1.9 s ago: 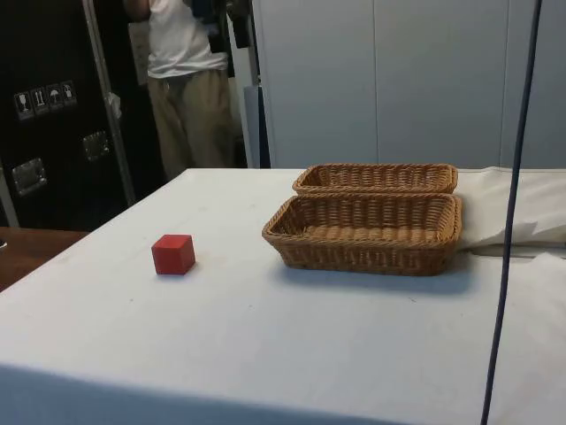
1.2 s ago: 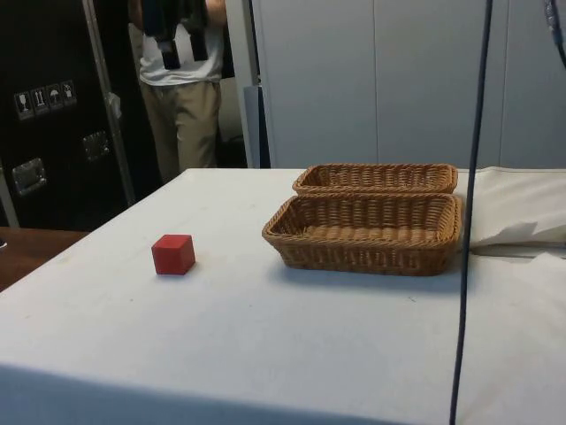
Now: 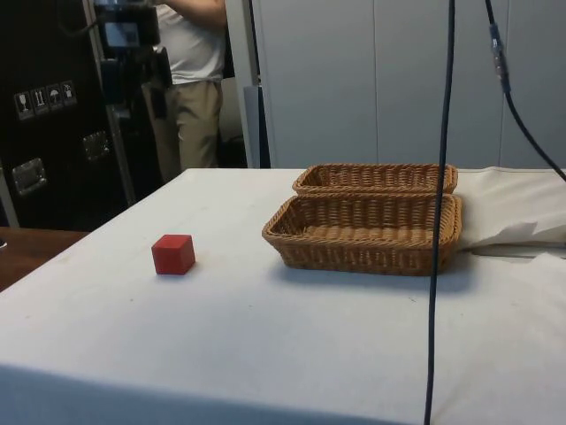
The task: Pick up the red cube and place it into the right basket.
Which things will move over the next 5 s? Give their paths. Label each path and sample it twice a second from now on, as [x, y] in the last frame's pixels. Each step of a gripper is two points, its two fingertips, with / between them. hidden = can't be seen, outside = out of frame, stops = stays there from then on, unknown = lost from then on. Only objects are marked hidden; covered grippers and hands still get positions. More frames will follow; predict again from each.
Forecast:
red cube: [173, 254] [173, 254] [173, 254] [173, 254] [173, 254] [173, 253] [173, 247] [173, 242] [174, 231] [182, 200] [199, 169]
black robot gripper: [128, 134]/[160, 117] [129, 173]/[159, 154] [131, 207]/[159, 188] [138, 225]/[165, 205] [146, 243]/[170, 222] [153, 257]/[175, 236] [156, 256]/[176, 236] [160, 255]/[177, 236] [164, 248]/[180, 231] [173, 217]/[189, 202] [191, 186]/[205, 173]

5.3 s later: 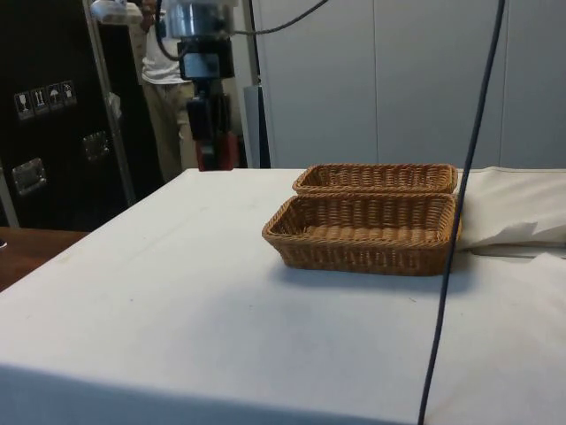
red cube: [217, 151] [248, 132] [280, 120] [309, 115] [333, 117] [353, 123] [366, 130] [374, 134] [376, 137] [379, 143] [384, 155]
black robot gripper: [210, 166]/[222, 157] [242, 148]/[251, 139] [275, 135]/[281, 127] [305, 129]/[310, 123] [331, 131]/[333, 124] [351, 136]/[352, 129] [364, 142]/[366, 135] [371, 147]/[373, 139] [374, 150]/[376, 141] [376, 157]/[380, 147] [381, 169]/[386, 160]

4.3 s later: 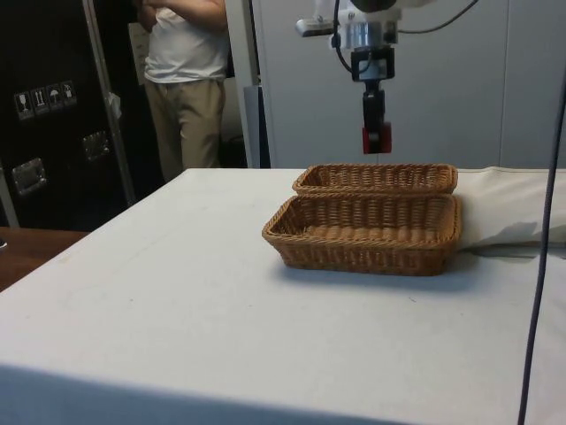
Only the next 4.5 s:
red cube: [377, 138] [382, 150] [388, 162] [390, 168] [390, 168] [389, 177] [389, 183] stops
black robot gripper: [374, 151]/[378, 143] [379, 164]/[384, 155] [384, 177]/[390, 167] [386, 183]/[393, 172] [386, 183]/[393, 173] [385, 184]/[394, 170] [372, 177]/[383, 163] [352, 168]/[363, 156] [331, 165]/[343, 152] [314, 161]/[326, 147]

